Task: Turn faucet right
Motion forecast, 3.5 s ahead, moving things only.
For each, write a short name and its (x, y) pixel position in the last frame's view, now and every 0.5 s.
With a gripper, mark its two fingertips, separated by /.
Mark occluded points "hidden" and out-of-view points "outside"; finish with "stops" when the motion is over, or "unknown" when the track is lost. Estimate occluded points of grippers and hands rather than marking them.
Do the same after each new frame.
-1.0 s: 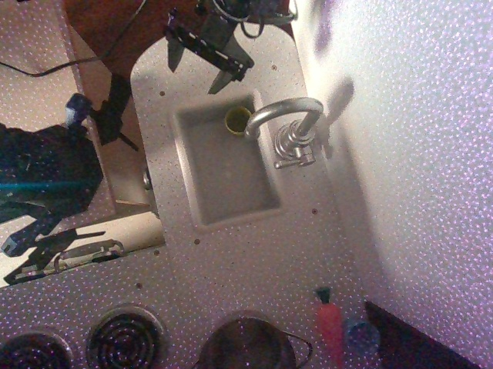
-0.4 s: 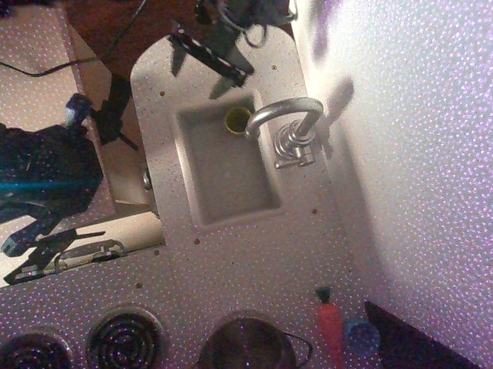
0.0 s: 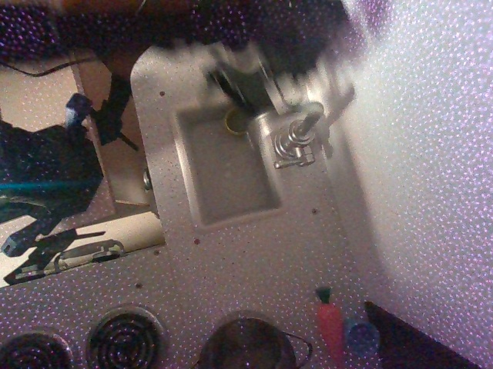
silver curved faucet: (292, 131) (298, 139) (300, 141) (300, 141) (300, 141) (303, 142) (303, 143) hidden
black robot gripper: (208, 87)/(233, 121) (210, 132)/(238, 165) (203, 166)/(228, 196) (194, 184)/(215, 218) (198, 129)/(210, 162) (247, 144)/(255, 173) (238, 170)/(243, 209) (231, 183)/(231, 225)

